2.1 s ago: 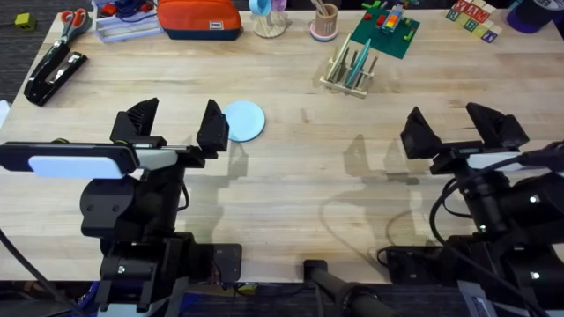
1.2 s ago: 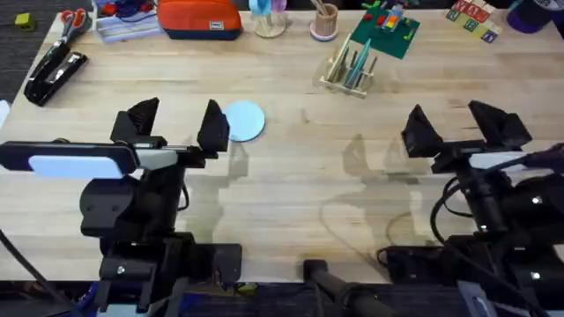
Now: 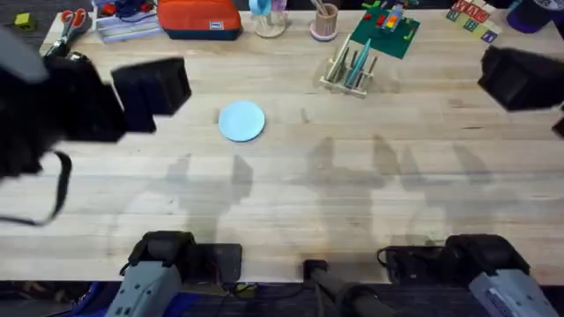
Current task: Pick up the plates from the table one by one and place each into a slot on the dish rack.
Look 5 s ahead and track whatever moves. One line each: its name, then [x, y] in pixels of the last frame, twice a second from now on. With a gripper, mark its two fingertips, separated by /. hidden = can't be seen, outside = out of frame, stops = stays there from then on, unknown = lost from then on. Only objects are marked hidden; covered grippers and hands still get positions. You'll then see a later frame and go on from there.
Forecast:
robot's left gripper: [91, 61]/[167, 62] [100, 24]/[174, 29] [119, 36]/[184, 44] [152, 40]/[158, 40] [172, 53]/[173, 53] [186, 53]/[186, 53] [213, 84]/[213, 84] [222, 96]/[222, 96] [223, 98]/[223, 98] [225, 101]/[225, 101] [232, 112]/[232, 112]
robot's right gripper: [496, 49]/outside [475, 46]/[544, 43] [458, 43]/[521, 41] stops

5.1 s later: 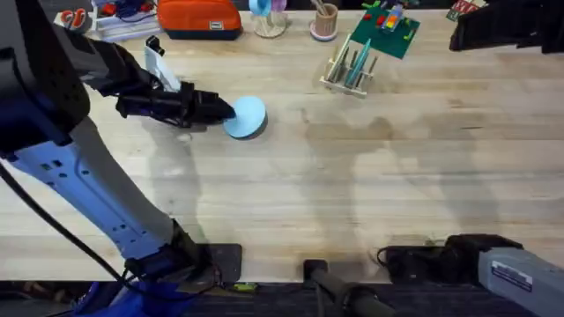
robot's right gripper: [459, 44]/[521, 42] [453, 44]/[512, 43] [423, 40]/[466, 45] [380, 55]/[416, 60] [322, 66]/[357, 69] [276, 98]/[310, 97] [262, 99]/[297, 99] [258, 100]/[291, 100] [246, 112]/[278, 111] [239, 103]/[270, 107] [233, 103]/[265, 109]

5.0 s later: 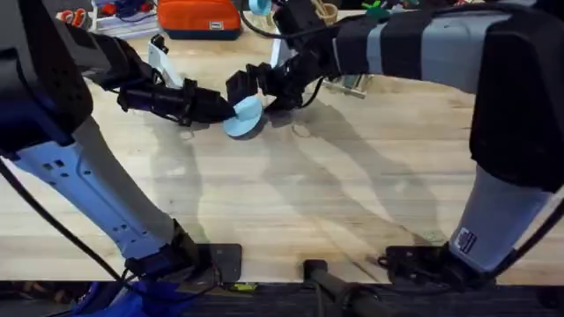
light blue plate: [242, 116] [242, 115] [241, 115] [242, 115] [250, 105] [264, 69] [309, 43] [349, 24] [351, 24] [357, 26] [372, 27]
robot's left gripper: [232, 112]/[232, 112] [232, 112]/[232, 112] [231, 112]/[231, 112] [216, 112]/[216, 112] [190, 99]/[190, 99] [174, 101]/[174, 101] [167, 108]/[167, 108] [161, 105]/[162, 105] [140, 107]/[186, 105] stops
robot's right gripper: [233, 103]/[265, 109] [245, 110]/[252, 111] [248, 109]/[248, 109] [244, 111]/[244, 111] [255, 100]/[255, 100] [269, 60]/[269, 60] [321, 29]/[321, 29] [358, 10]/[358, 10] [359, 10]/[359, 10] [361, 16]/[361, 16] [385, 6]/[385, 6]

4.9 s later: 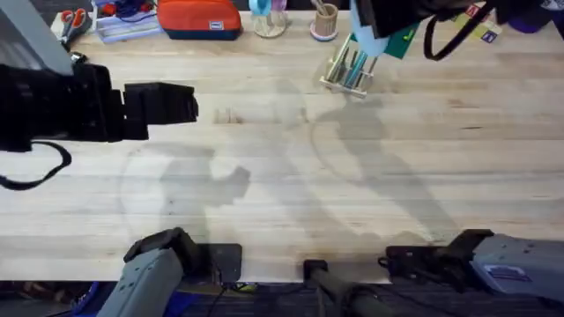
light blue plate: [369, 23] [382, 42] [388, 41] [396, 40] [415, 40] [418, 41] [406, 41] [394, 48] [393, 48] [384, 52] [384, 52]
robot's right gripper: [378, 6]/[378, 6] [400, 25]/[400, 25] [401, 27]/[402, 27] [419, 26]/[419, 26] [436, 25]/[436, 25] [438, 25]/[438, 25] [426, 25]/[426, 25] [412, 35]/[412, 35] [405, 37]/[405, 37] [398, 37]/[398, 37] [399, 41]/[399, 41]

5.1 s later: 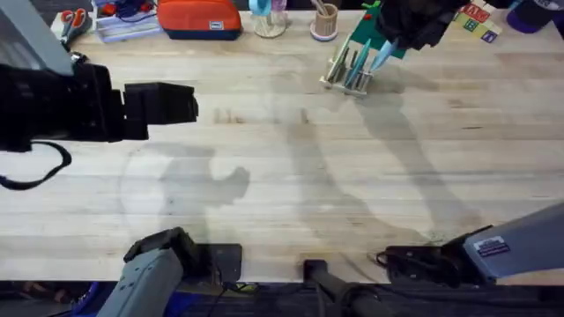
light blue plate: [385, 52] [383, 48] [375, 61] [372, 66] stops
robot's right gripper: [398, 40]/[399, 40] [397, 36]/[397, 36] [389, 47]/[389, 47] [381, 57]/[381, 58] [380, 57]/[382, 58] [378, 56]/[383, 58] [379, 57]/[384, 58] [383, 40]/[390, 42] [374, 34]/[413, 40] [369, 42]/[426, 40] [430, 37]/[507, 36]

